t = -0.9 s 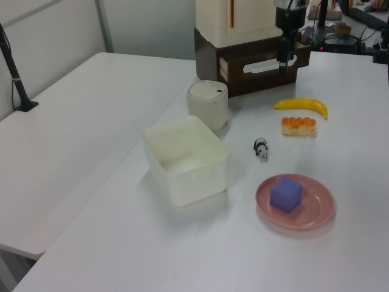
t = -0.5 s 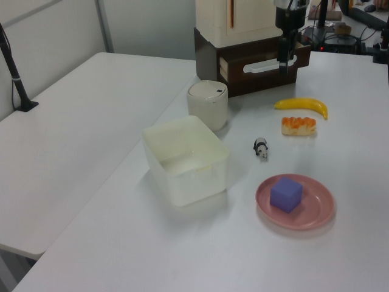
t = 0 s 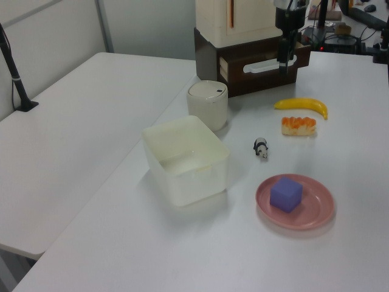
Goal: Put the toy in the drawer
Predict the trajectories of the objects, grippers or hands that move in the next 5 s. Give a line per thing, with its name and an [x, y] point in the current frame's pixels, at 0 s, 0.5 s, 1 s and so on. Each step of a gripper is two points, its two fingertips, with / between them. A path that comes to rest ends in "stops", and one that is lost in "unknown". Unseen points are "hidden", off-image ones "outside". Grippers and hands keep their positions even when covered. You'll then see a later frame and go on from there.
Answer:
black and white panda toy: [261, 148] [261, 148] [261, 148] [261, 148] [261, 148] [261, 148] [262, 148] [265, 149] [262, 143] [254, 113] [254, 80]
gripper: [289, 60]/[283, 73] [288, 66]/[280, 79] [285, 73]/[268, 82] [277, 104]/[255, 112] [272, 127]/[249, 134] [272, 136]/[252, 143] [269, 143]/[253, 149] [266, 145]/[255, 148] [262, 140]/[252, 144] [251, 108]/[242, 112] [248, 76]/[240, 80]

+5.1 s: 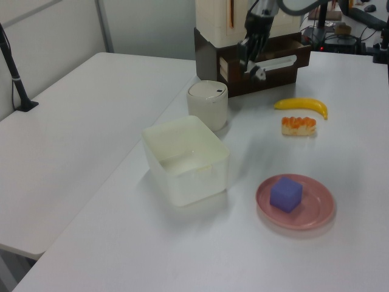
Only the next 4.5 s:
black and white panda toy: [255, 71] [269, 46] [269, 31] [258, 42] [245, 54] hidden hidden hidden hidden hidden
gripper: [250, 66]/[243, 70] [262, 38]/[258, 44] [261, 26]/[261, 33] [259, 33]/[261, 43] [258, 31]/[258, 44] [246, 47]/[243, 59] [262, 52]/[255, 64] [275, 47]/[267, 60] [280, 45]/[269, 56] [285, 45]/[274, 57]

